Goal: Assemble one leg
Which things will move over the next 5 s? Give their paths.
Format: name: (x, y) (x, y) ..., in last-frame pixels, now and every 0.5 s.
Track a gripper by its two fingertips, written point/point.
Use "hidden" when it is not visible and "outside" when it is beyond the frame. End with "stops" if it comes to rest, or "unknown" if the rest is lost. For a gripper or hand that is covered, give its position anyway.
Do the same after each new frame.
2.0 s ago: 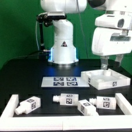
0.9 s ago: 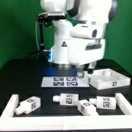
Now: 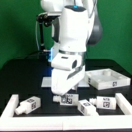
white table leg with tags: (67, 99) (67, 99) (62, 94) (58, 88) (54, 85) (51, 83) (50, 83) stops
gripper: (64, 98)/(72, 92) (64, 105)/(70, 99) (65, 103)/(68, 100) (52, 87)/(56, 85) (53, 87)/(57, 85) (47, 85)/(52, 83) (46, 85)/(53, 82) (54, 84)/(65, 79) (54, 85)/(65, 80) (75, 82)/(90, 78) (79, 84)/(94, 79)

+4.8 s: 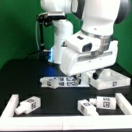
white table leg with tags: (87, 108) (87, 108) (87, 108) (87, 108) (87, 108) (87, 109) (77, 105) (67, 90) (59, 86) (41, 86) (41, 89)
gripper: (79, 84)/(94, 79) (77, 91)/(92, 86) (78, 103)/(93, 98) (76, 106)/(92, 101) (79, 114)/(95, 108) (81, 113)/(92, 109) (72, 107)/(79, 105) (60, 88)/(68, 86) (57, 89)/(64, 87) (35, 88)/(41, 86) (38, 93)/(44, 91)

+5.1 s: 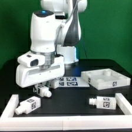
white table leg with tags: (104, 103) (104, 103) (104, 103) (104, 103) (104, 103) (104, 103) (104, 103) (104, 103) (104, 103) (104, 102) (95, 96)
gripper: (38, 93)/(44, 91) (48, 88)/(61, 84) (62, 90)/(76, 86) (80, 94)/(92, 89) (100, 102)/(110, 97) (102, 106)/(112, 100) (106, 104)/(115, 99) (100, 100)/(110, 94) (101, 104)/(111, 97) (100, 106)/(109, 100) (100, 104)/(104, 101)

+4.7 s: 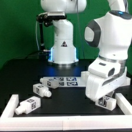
white table leg with tags: (104, 102) (89, 92) (80, 86) (76, 83) (73, 82) (73, 83) stops
gripper: (102, 105)/(108, 101) (87, 97)/(92, 95) (77, 88)/(83, 87) (74, 84)/(79, 83) (69, 83)/(75, 82) (69, 85)/(75, 84) (67, 85)/(77, 84) (71, 78)/(84, 76) (85, 74)/(98, 72) (85, 81)/(98, 79) (84, 82)/(96, 79)

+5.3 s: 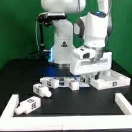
white square tabletop: (106, 79) (106, 79) (103, 76) (95, 64) (95, 65) (94, 66) (93, 68) (93, 77) (93, 86) (93, 93) (98, 102)
gripper: (84, 82)/(96, 80) (88, 81)/(92, 81) (87, 76)/(88, 76) (78, 66)/(79, 66) (76, 63)/(77, 63) (70, 62)/(72, 62) (68, 66)/(70, 66) (68, 68)/(69, 68) (67, 82)/(68, 82) (66, 90)/(67, 90) (71, 99)/(73, 99)

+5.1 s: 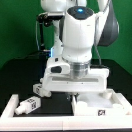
white square tabletop: (100, 105) (100, 106) stops
gripper: (72, 101)/(73, 101) (73, 108)/(74, 108) (72, 107)/(74, 107) (64, 102)/(80, 102) (68, 87)/(87, 87) (70, 86)/(89, 86) (76, 81)/(93, 81) (74, 83)/(89, 80) (71, 83)/(86, 79) (68, 84)/(83, 83) (68, 85)/(84, 84)

